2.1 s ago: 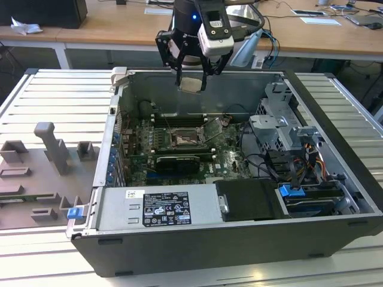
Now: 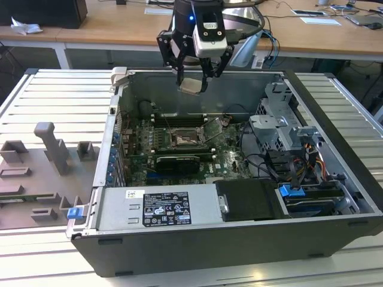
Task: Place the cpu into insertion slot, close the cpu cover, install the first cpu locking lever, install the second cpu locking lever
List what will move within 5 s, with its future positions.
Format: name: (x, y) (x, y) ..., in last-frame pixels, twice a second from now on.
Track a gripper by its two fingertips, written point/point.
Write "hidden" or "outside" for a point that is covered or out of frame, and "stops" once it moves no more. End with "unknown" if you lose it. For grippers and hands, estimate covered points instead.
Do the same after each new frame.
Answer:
square silver CPU: (191, 86) (191, 87) (192, 88) (192, 89) (192, 90) (192, 91) (192, 93) (192, 94) stops
gripper: (202, 92)/(182, 87) (203, 93)/(183, 87) (203, 94)/(185, 87) (203, 96)/(185, 88) (203, 99)/(185, 91) (203, 100)/(185, 91) (203, 100)/(186, 91) (203, 101)/(187, 92) (202, 102)/(187, 92) stops

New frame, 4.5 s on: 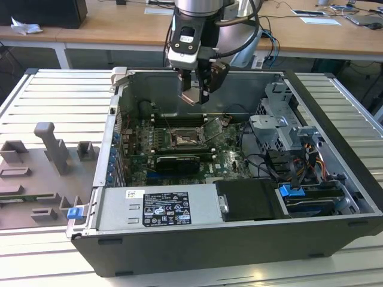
square silver CPU: (193, 96) (193, 97) (193, 97) (192, 100) (192, 103) (192, 104) (192, 105) (192, 106) stops
gripper: (202, 104)/(187, 94) (202, 104)/(188, 94) (202, 106)/(190, 95) (201, 109)/(190, 98) (201, 112)/(191, 100) (200, 113)/(191, 101) (200, 114)/(192, 102) (200, 115)/(192, 103) stops

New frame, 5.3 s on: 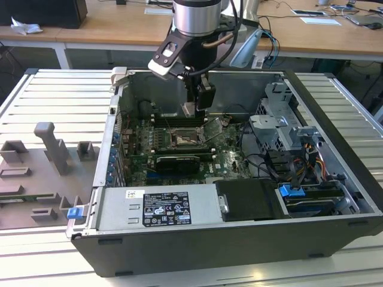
square silver CPU: (193, 109) (193, 111) (193, 112) (193, 113) (192, 114) (192, 115) (192, 116) (192, 116) (192, 117) (192, 119) (191, 121)
gripper: (199, 118)/(193, 106) (199, 119)/(193, 106) (199, 120)/(193, 108) (198, 121)/(193, 108) (198, 123)/(193, 110) (198, 124)/(193, 111) (198, 125)/(193, 112) (198, 125)/(193, 112) (198, 126)/(193, 113) stops

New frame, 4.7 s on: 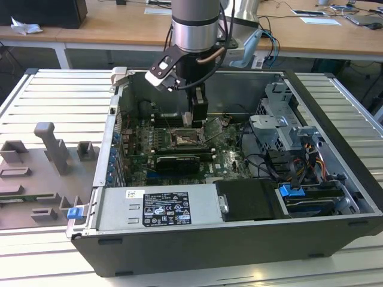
square silver CPU: (191, 120) (191, 122) (191, 124) (190, 126) (190, 128) (188, 131) (187, 134) (187, 137) stops
gripper: (197, 129)/(194, 115) (197, 130)/(194, 116) (196, 132)/(193, 119) (195, 134)/(192, 121) (194, 137)/(191, 124) (191, 140)/(189, 127) (190, 141)/(188, 129) (189, 144)/(187, 132) stops

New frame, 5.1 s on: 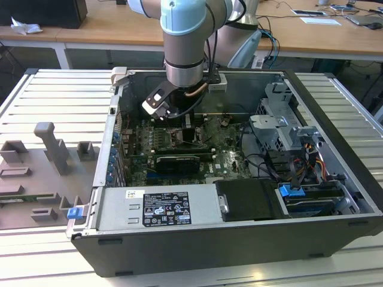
gripper: (188, 146)/(187, 134) (188, 147)/(186, 132) (188, 146)/(187, 132) (188, 145)/(187, 130) (189, 144)/(187, 129) (188, 140)/(187, 132) (188, 136)/(188, 135) (188, 135)/(188, 135) stops

